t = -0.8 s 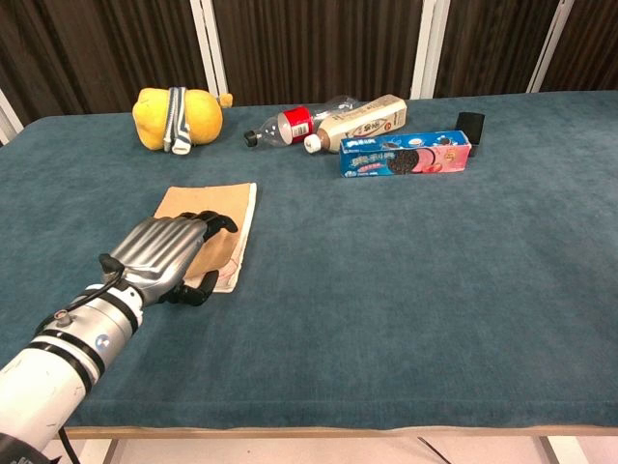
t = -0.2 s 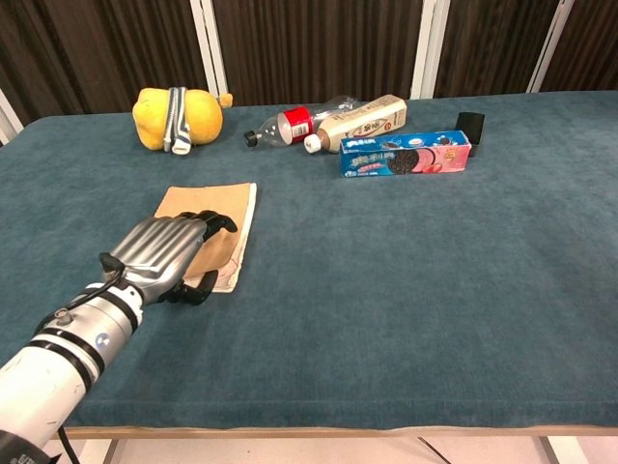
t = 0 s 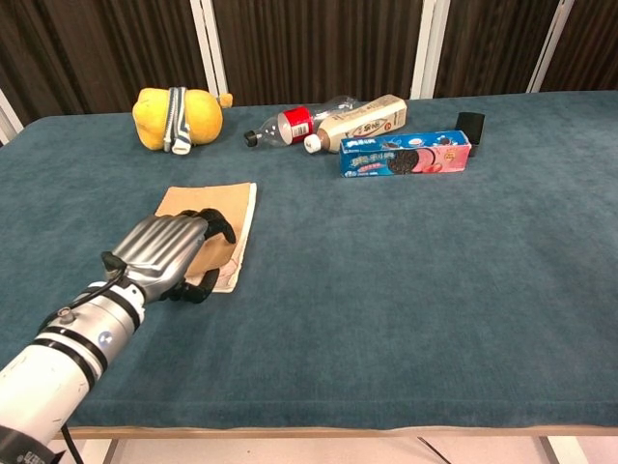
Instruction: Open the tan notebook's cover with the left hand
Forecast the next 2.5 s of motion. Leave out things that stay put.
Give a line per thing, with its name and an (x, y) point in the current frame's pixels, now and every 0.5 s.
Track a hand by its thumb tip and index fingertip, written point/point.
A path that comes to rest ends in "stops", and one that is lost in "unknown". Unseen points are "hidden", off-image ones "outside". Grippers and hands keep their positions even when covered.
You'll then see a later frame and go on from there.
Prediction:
tan spiral notebook: (193, 238) (192, 237) (182, 222) (148, 209) (130, 221) (128, 232)
left five-fingered robot hand: (215, 271)/(233, 241) (203, 235)/(212, 209) (137, 172)/(143, 154) (51, 171)/(54, 154) (22, 209)/(16, 162) (30, 215)/(19, 134)

